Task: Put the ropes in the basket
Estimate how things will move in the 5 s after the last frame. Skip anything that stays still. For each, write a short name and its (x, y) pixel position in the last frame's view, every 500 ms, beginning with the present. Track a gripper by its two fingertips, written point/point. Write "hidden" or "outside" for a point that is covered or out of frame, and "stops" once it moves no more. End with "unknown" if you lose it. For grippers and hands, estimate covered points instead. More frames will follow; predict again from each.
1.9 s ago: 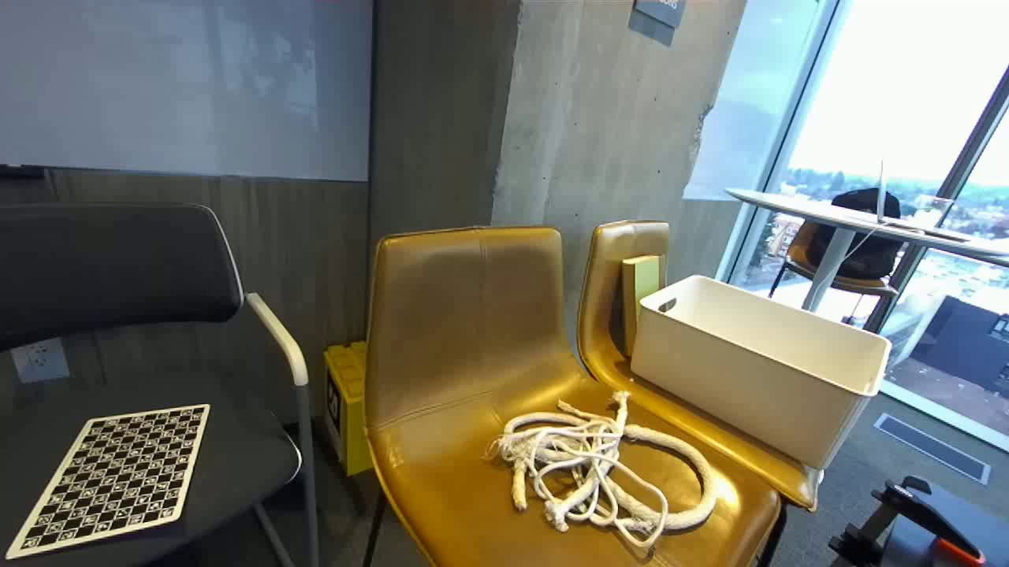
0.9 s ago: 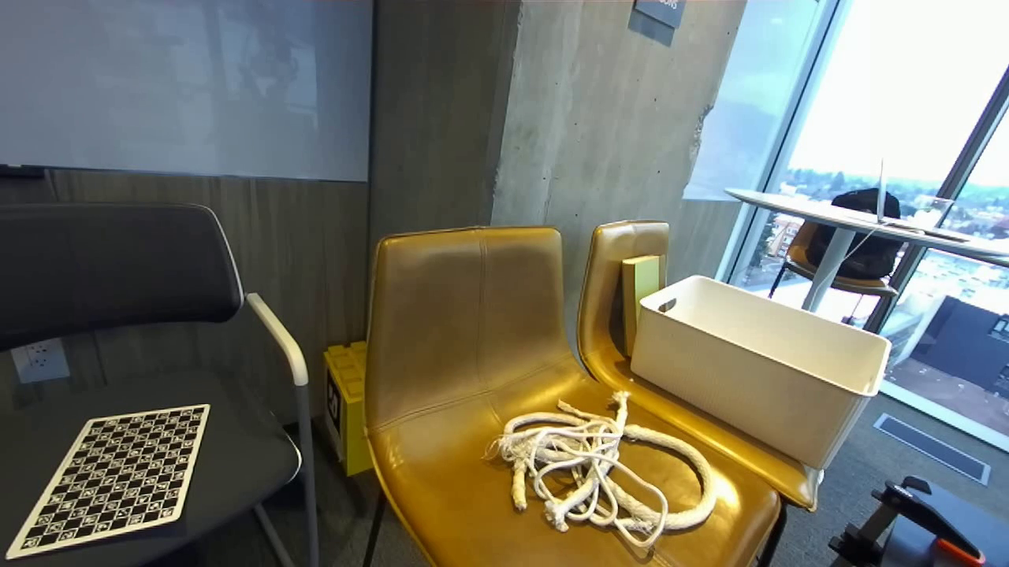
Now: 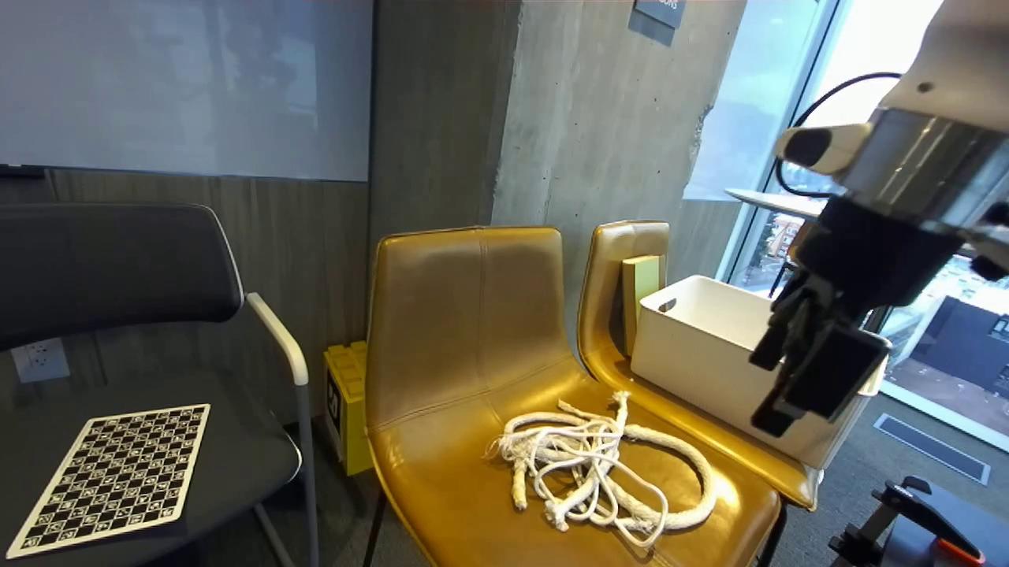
thick white rope: (612, 465) (612, 465) (612, 465) (620, 467) (629, 470) (642, 455) (674, 366) (707, 278) (757, 206) (817, 160) (833, 166)
thin white rope: (583, 476) (583, 476) (583, 476) (596, 476) (608, 476) (628, 456) (678, 359) (727, 261) (790, 182) (853, 132) (863, 146)
gripper: (761, 364)/(766, 423) (610, 386)/(597, 446) (564, 406)/(549, 456) (565, 434)/(554, 483) (575, 444)/(569, 473) (615, 445)/(614, 447) (659, 360)/(659, 360) (709, 237)/(709, 237) (785, 135)/(785, 135) (846, 98)/(846, 98) (859, 105)/(859, 105)

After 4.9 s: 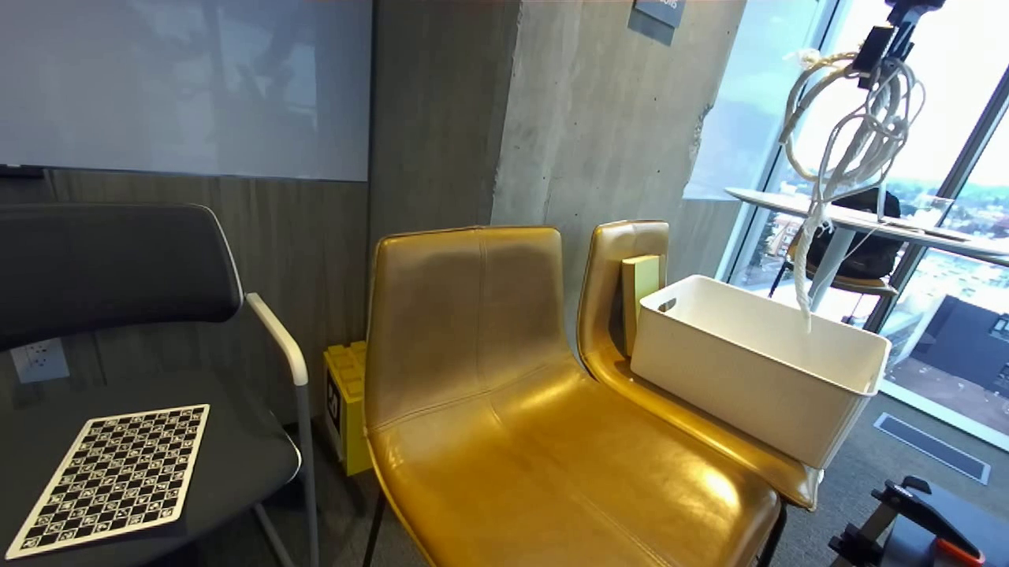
thick white rope: (837, 158) (821, 190) (796, 212) (763, 244) (754, 290) (775, 314) hidden hidden hidden hidden hidden
thin white rope: (869, 135) (849, 174) (822, 201) (786, 244) (779, 297) (802, 326) (834, 345) (843, 327) (840, 298) (816, 288) (788, 311)
gripper: (860, 99)/(860, 99) (842, 143)/(842, 143) (818, 163)/(818, 163) (772, 209)/(772, 209) (768, 276)/(768, 276) (792, 303)/(792, 303) (830, 319)/(828, 324) (846, 270)/(841, 281) (842, 231)/(834, 240) (815, 218)/(800, 227) (797, 259)/(779, 276)

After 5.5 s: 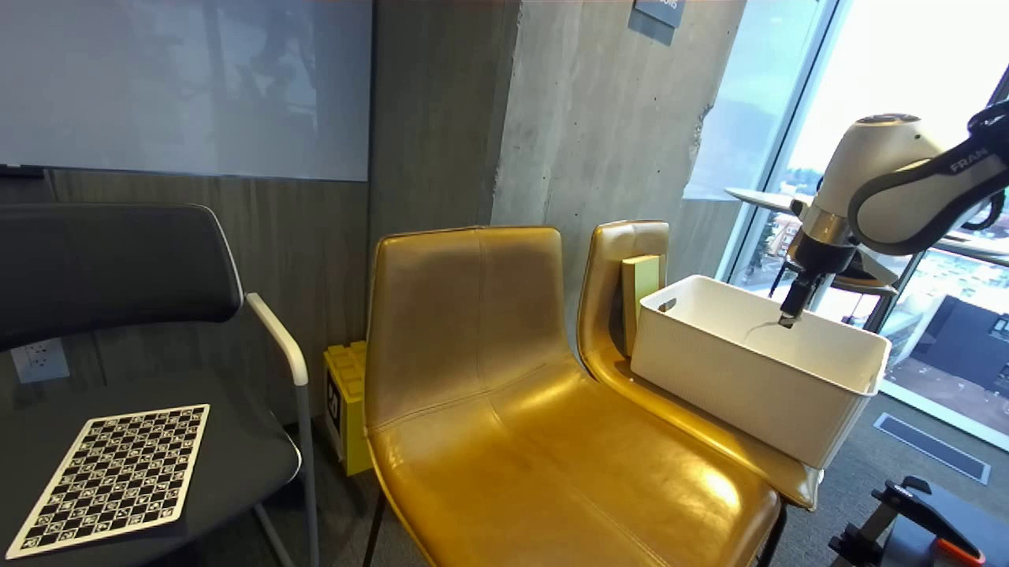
thin white rope: (761, 332) (786, 349) (825, 367) hidden hidden hidden hidden hidden hidden hidden hidden
gripper: (803, 302)/(786, 325) (817, 321)/(801, 347) (848, 337)/(833, 366) (857, 336)/(842, 367) (859, 330)/(844, 363) (878, 337)/(863, 372) (877, 334)/(861, 369) (880, 313)/(864, 348) (885, 316)/(870, 352) (892, 322)/(878, 359) (895, 321)/(881, 359)

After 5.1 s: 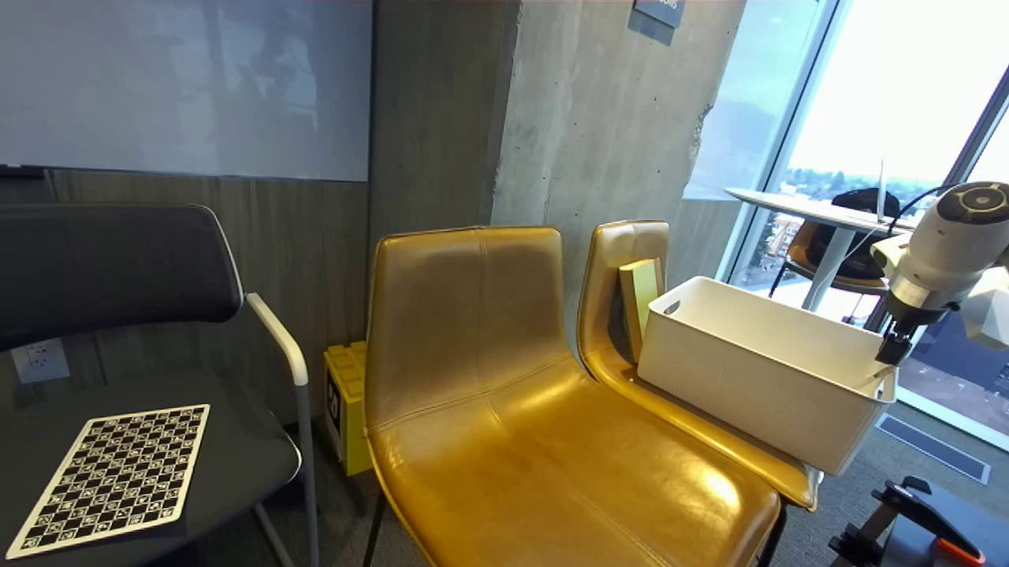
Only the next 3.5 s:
gripper: (898, 320)/(883, 358) (915, 317)/(899, 355) (901, 317)/(884, 355) (884, 301)/(868, 336) (876, 305)/(869, 329) (876, 295)/(871, 314) stops

